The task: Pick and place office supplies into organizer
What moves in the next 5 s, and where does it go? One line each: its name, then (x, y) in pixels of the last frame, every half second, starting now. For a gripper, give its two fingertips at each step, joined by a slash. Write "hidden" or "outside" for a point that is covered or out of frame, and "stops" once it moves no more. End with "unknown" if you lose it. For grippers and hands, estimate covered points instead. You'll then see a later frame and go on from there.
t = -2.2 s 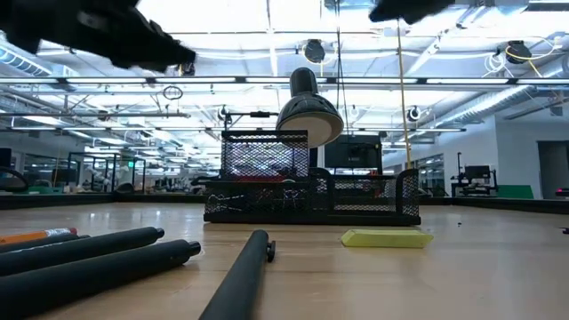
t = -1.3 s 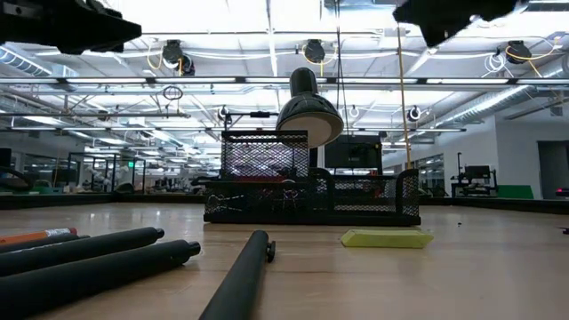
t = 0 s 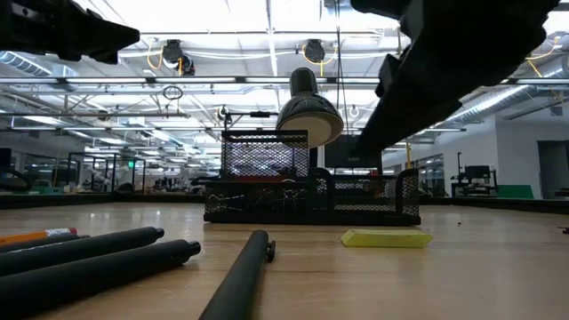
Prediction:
yellow eraser: (387, 238) (387, 238) (387, 238) (380, 234) (360, 220) (299, 224) (287, 233) (287, 233) (286, 232) (287, 227) (276, 225)
black mesh organizer: (307, 183) (307, 183) (307, 183) (307, 183) (307, 183) (307, 183) (307, 183) (307, 183) (298, 183) (290, 183) (290, 183)
black pen with clip: (241, 281) (241, 281) (241, 281) (241, 281) (241, 281) (241, 281) (241, 281) (241, 281) (241, 281) (257, 284) (292, 290)
robot's right gripper: (370, 133)/(362, 148) (399, 228)/(383, 221) (415, 272)/(398, 257) (403, 261)/(400, 259) (362, 203)/(360, 203) (288, 149)/(288, 149) (307, 170)/(292, 169) (307, 205)/(286, 202) (305, 273)/(287, 263) (289, 255)/(287, 254) (261, 153)/(261, 153)

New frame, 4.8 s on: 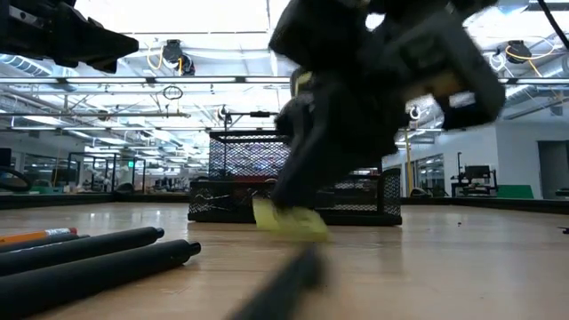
yellow eraser: (290, 220) (256, 234) (241, 240) (240, 240) (240, 239) (239, 220) (239, 187) (238, 155) (242, 163) (246, 182) (250, 200)
black pen with clip: (281, 290) (308, 291) (318, 292) stops
robot's left gripper: (141, 46)/(138, 45) (141, 46)/(138, 44) (141, 46)/(138, 45) (141, 49)/(138, 48) (141, 51)/(138, 50) (141, 51)/(138, 50) (141, 51)/(138, 50) (141, 51)/(138, 50) (141, 51)/(138, 50) (141, 52)/(138, 51) (149, 67)/(147, 66)
robot's right gripper: (271, 192)/(270, 192) (256, 151)/(256, 151) (271, 139)/(255, 144) (269, 232)/(246, 220) (264, 254)/(254, 250) (252, 203)/(245, 201) (234, 117)/(234, 115) (242, 139)/(244, 139) (248, 161)/(251, 160) (247, 161)/(253, 160) (242, 125)/(244, 124)

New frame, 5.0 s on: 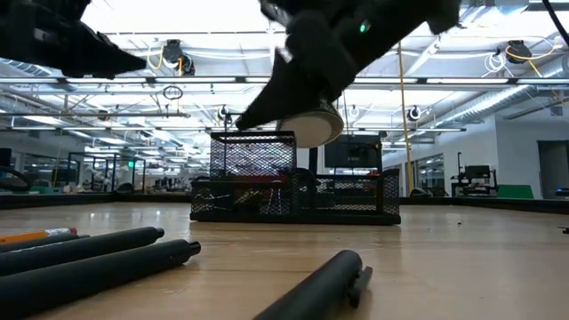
robot's left gripper: (149, 67)/(147, 66) (180, 116)/(180, 116) (209, 143)/(209, 143) (222, 152)/(222, 152) (220, 154)/(220, 154) (219, 155)/(219, 155) (214, 141)/(214, 141) (170, 83)/(169, 83) (142, 71)/(142, 71) (140, 77)/(140, 77) (151, 79)/(151, 78)
robot's right gripper: (242, 125)/(244, 124) (285, 142)/(285, 142) (360, 190)/(360, 190) (379, 205)/(379, 205) (389, 226)/(389, 226) (376, 207)/(376, 207) (363, 148)/(363, 148) (359, 21)/(359, 21) (310, 8)/(310, 8) (324, 55)/(324, 55) (385, 48)/(385, 48)

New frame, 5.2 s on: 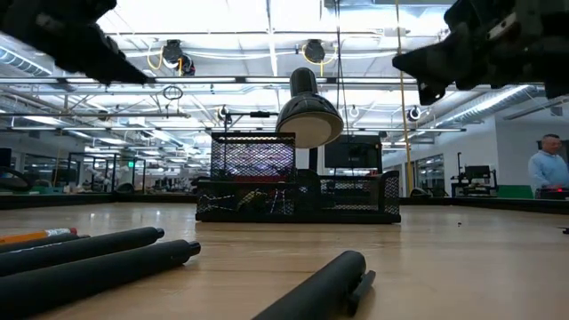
orange pencil: (27, 236) (27, 236) (27, 236) (27, 236) (27, 236) (27, 236) (27, 236) (27, 229) (43, 188) (146, 54) (270, 40)
robot's left gripper: (148, 78)/(148, 78) (73, 65)/(73, 65) outside outside outside outside outside outside (31, 175)/(30, 174) outside outside

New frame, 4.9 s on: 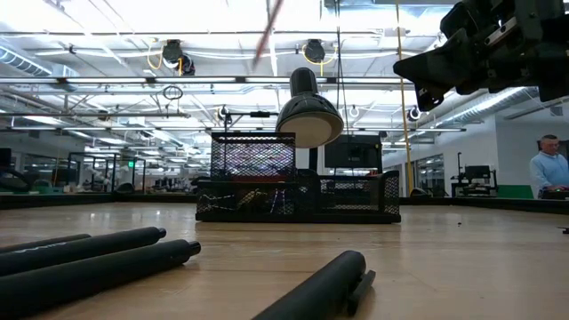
black mesh organizer: (293, 183) (293, 183) (293, 183) (289, 183) (282, 182) stops
orange pencil: (269, 28) (271, 84) (267, 122) (266, 140) (267, 147) stops
orange pencil: hidden hidden hidden hidden hidden hidden hidden (52, 234) (57, 234) (64, 234) (71, 236)
robot's left gripper: outside (305, 49)/(305, 49) (286, 96)/(286, 96) (285, 124)/(285, 124) (289, 107)/(290, 106) (169, 110)/(168, 99) (16, 222)/outside outside (4, 229)/outside (108, 177)/(118, 174) (107, 245)/(117, 252)

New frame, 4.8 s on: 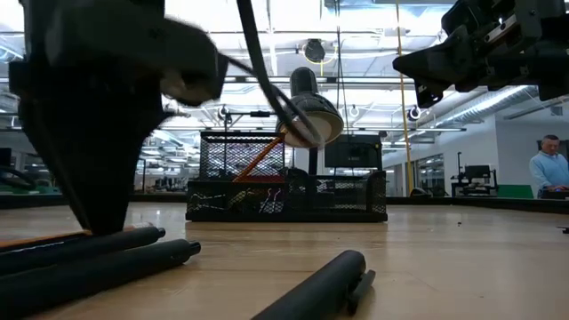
orange pencil: (69, 236) (73, 237) (82, 238) (114, 124) (205, 58) (248, 61) (259, 110) (264, 146) (268, 146) stops
robot's left gripper: (106, 231)/(117, 236) (91, 252)/(97, 260) (89, 280)/(89, 282) (209, 103)/(209, 103) outside (285, 24)/(285, 24) (280, 82)/(280, 81) (283, 124)/(284, 123) (282, 124)/(284, 121) (257, 76)/(261, 72) (39, 97)/(45, 90)

